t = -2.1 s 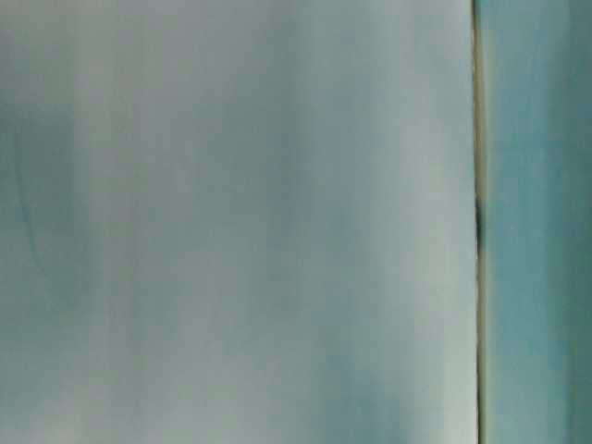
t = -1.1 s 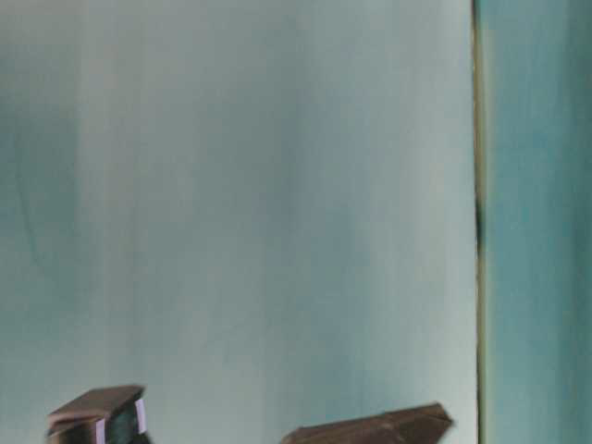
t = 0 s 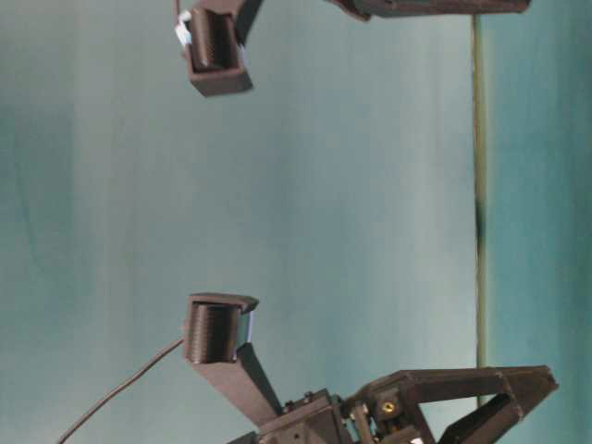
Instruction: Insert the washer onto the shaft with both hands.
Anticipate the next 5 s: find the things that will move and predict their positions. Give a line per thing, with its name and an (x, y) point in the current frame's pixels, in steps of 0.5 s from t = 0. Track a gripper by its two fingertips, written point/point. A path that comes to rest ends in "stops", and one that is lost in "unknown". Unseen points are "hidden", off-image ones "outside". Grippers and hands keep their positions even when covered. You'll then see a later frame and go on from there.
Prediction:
left gripper: (556, 384)/(548, 369) (578, 381)/(572, 368) (590, 384)/(589, 369) (590, 390)/(590, 372) outside outside outside outside outside outside outside
right gripper: (529, 2)/(524, 8) (557, 3)/(543, 15) (570, 9)/(557, 21) (565, 17)/(561, 25) outside outside outside outside outside outside outside

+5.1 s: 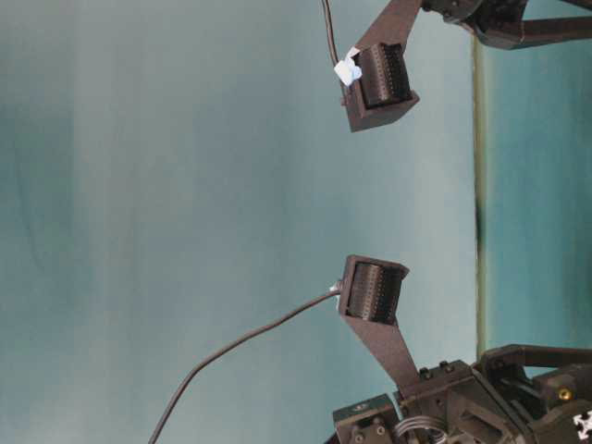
metal ring washer: hidden hidden hidden hidden hidden (585, 344) (553, 306) (523, 285) (507, 269) (526, 205) (525, 178)
threaded steel shaft: hidden hidden hidden hidden hidden (590, 67) (580, 55) (578, 57) (587, 73) (589, 86) (589, 94)
left gripper: outside outside outside outside outside (590, 351)/(586, 340) (566, 312)/(554, 304) (538, 290)/(524, 282) (523, 273)/(509, 266) (544, 208)/(529, 201) (544, 179)/(530, 174)

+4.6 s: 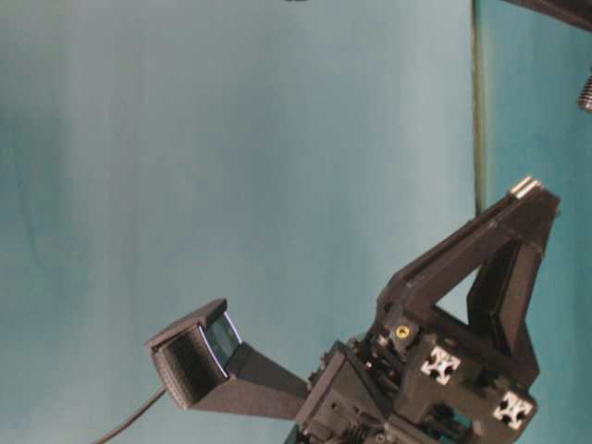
metal ring washer: (530, 192) (524, 175) (535, 170) (545, 169) (549, 163) (553, 154) (556, 141) (560, 138) (575, 128) (578, 122) (578, 122)
threaded steel shaft: (589, 89) (589, 95) (590, 106) (589, 110) (588, 112) (586, 110) (584, 113) (584, 117) (577, 131) (572, 140) (572, 140)
left gripper: (549, 194)/(534, 188) (543, 175)/(529, 170) (555, 170)/(541, 166) (566, 168)/(552, 164) (570, 162)/(557, 158) (574, 152)/(560, 148) (578, 136)/(564, 134) (582, 132)/(568, 130) (590, 119)/(582, 119) (590, 115)/(583, 116) (590, 120)/(581, 120)
right gripper: (590, 32)/(590, 39) outside outside outside (590, 66)/(590, 74) (590, 73)/(590, 82) (590, 81)/(589, 92) (590, 87)/(586, 97) (590, 93)/(585, 103) (590, 95)/(580, 105) (590, 96)/(580, 105)

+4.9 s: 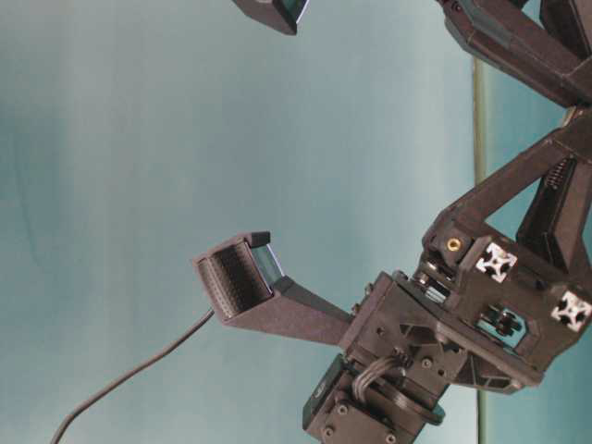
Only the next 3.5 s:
left gripper: (590, 115)/(583, 116) (590, 139)/(574, 136) (590, 173)/(561, 171) (582, 250)/(537, 242) (554, 279)/(513, 265) (511, 286)/(478, 272) (503, 288)/(470, 273) (502, 288)/(470, 273)

